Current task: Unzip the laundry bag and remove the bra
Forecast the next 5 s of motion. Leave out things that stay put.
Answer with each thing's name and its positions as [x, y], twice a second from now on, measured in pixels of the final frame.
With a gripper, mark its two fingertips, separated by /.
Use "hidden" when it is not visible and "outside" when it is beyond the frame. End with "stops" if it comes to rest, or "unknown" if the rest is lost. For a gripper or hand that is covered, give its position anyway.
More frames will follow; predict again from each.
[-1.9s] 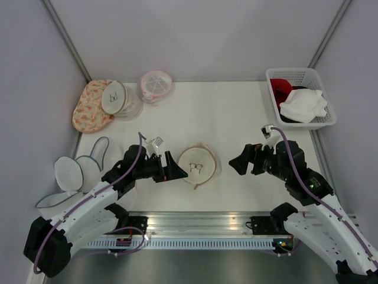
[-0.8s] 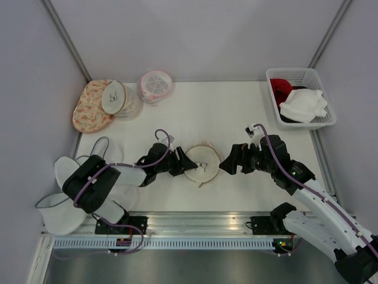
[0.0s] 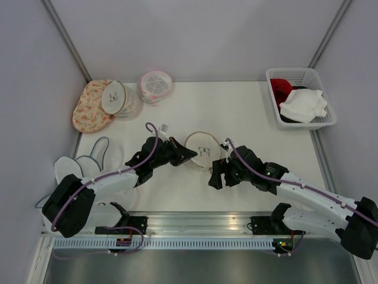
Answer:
round cream mesh laundry bag: [202, 152] [200, 154] [198, 158] [197, 159] [197, 160] [196, 160] [194, 159] [192, 159] stops
robot's left gripper: [196, 153]/[196, 153] [196, 154]/[196, 154] [193, 161]/[193, 161] [191, 160]/[191, 160] [193, 159]/[193, 159] [191, 160]/[191, 160] [190, 159]/[190, 159] [188, 158]/[188, 158] stops
robot's right gripper: [209, 183]/[224, 178] [209, 178]/[210, 178] [217, 175]/[217, 175] [204, 179]/[220, 173] [196, 181]/[208, 176] [208, 174]/[208, 174] [210, 172]/[210, 172] [209, 170]/[210, 170] [207, 174]/[208, 173] [211, 166]/[212, 166] [209, 178]/[212, 176]

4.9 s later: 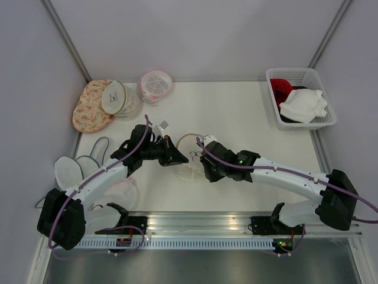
round cream mesh laundry bag: [191, 158] [190, 157] [189, 157] [189, 156] [192, 155] [196, 157] [199, 160] [198, 161] [197, 152] [203, 149] [202, 154]
robot's left gripper: [187, 160]/[187, 160] [186, 158]/[186, 158] [186, 158]/[186, 158] [185, 158]/[185, 158] [186, 159]/[186, 159] [188, 140]/[200, 134] [189, 169]/[200, 162] [198, 164]/[198, 164] [199, 161]/[199, 161] [188, 140]/[202, 135] [189, 161]/[201, 154]
robot's right gripper: [207, 176]/[210, 174] [210, 184]/[217, 179] [203, 175]/[211, 168] [204, 170]/[204, 170] [220, 161]/[220, 161] [221, 165]/[221, 165] [202, 174]/[202, 174] [202, 175]/[202, 175] [222, 165]/[222, 165] [220, 162]/[220, 162] [202, 169]/[202, 169]

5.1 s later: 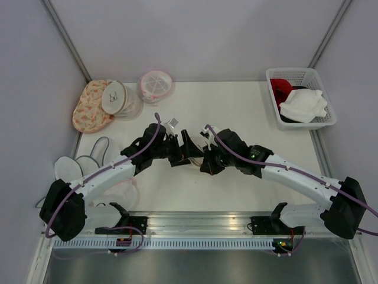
round cream mesh laundry bag: [201, 155] [200, 157] [199, 153] [200, 153] [201, 154] [201, 154] [202, 148] [205, 155] [206, 158] [207, 160] [202, 161]
robot's left gripper: [191, 161]/[204, 155] [198, 160]/[198, 160] [196, 156]/[196, 156] [189, 140]/[204, 134] [190, 159]/[201, 154] [195, 157]/[195, 157] [195, 152]/[195, 152] [188, 139]/[202, 133] [199, 156]/[205, 153] [200, 156]/[200, 156] [195, 156]/[195, 156]
robot's right gripper: [201, 169]/[201, 169] [202, 171]/[202, 171] [222, 164]/[222, 164] [217, 163]/[217, 163] [199, 169]/[199, 169] [205, 171]/[205, 171] [222, 167]/[222, 167] [217, 164]/[217, 164] [201, 169]/[201, 169] [205, 169]/[205, 169] [223, 170]/[223, 170]

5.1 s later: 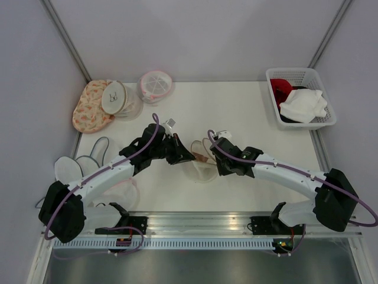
round cream mesh laundry bag: [202, 161] [203, 162] [206, 166] [206, 170] [207, 171] [211, 171] [211, 171] [215, 173] [218, 186] [219, 189] [218, 190]
pink satin bra: [200, 162] [198, 164] [198, 168] [199, 170] [200, 171] [203, 171] stops
robot's left gripper: [194, 157]/[194, 157] [189, 165]/[189, 165] [192, 177]/[192, 177] [195, 183]/[195, 183] [195, 184]/[195, 184] [195, 182]/[195, 182] [194, 182]/[194, 182] [193, 179]/[193, 179] [193, 177]/[195, 175] [199, 137]/[215, 140] [200, 153]/[213, 167]
robot's right gripper: [222, 169]/[222, 169] [215, 170]/[232, 164] [202, 154]/[214, 149] [197, 159]/[209, 154] [193, 156]/[198, 154] [209, 154]/[209, 154] [217, 156]/[217, 156] [241, 174]/[241, 174] [237, 192]/[246, 191] [228, 190]/[240, 189] [229, 188]/[240, 186]

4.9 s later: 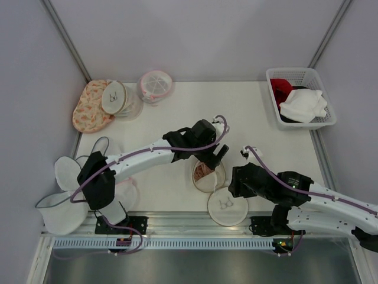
round cream mesh laundry bag: [219, 189] [218, 191] [216, 190] [212, 189] [207, 188] [204, 187] [204, 185] [203, 178] [199, 178] [196, 179] [196, 180]
pink satin bra: [204, 170] [202, 174] [198, 179] [193, 183] [188, 185] [185, 184] [187, 179] [192, 149] [232, 103] [288, 62] [335, 50]
robot's left gripper: [204, 150]/[219, 163] [201, 159]/[201, 159] [190, 170]/[190, 170] [184, 175]/[184, 175] [180, 174]/[180, 174] [176, 175]/[176, 175] [175, 177]/[175, 177] [175, 176]/[175, 176] [172, 176]/[172, 176] [170, 176]/[170, 176] [169, 178]/[169, 178]
robot's right gripper: [229, 188]/[240, 187] [231, 187]/[233, 186] [208, 180]/[208, 180] [186, 185]/[194, 182] [177, 189]/[184, 186] [182, 184]/[182, 184] [190, 180]/[190, 180] [195, 116]/[195, 116] [241, 60]/[241, 60] [322, 16]/[322, 16] outside

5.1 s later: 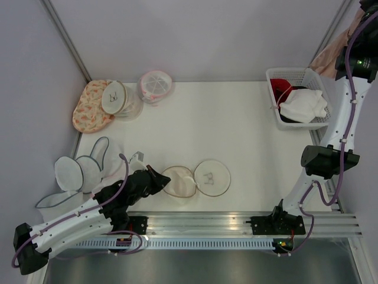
pink satin bra: [337, 50] [335, 40] [344, 41] [320, 54] [299, 73] [294, 83] [295, 85] [295, 83] [294, 82] [294, 84] [294, 85]
robot's right gripper: outside outside outside [356, 1]/[356, 1] [309, 64]/[309, 64] [294, 89]/[305, 99] [300, 80]/[317, 92] [305, 109]/[323, 119] [305, 122]/[315, 127] [302, 101]/[302, 101] [297, 79]/[313, 90]

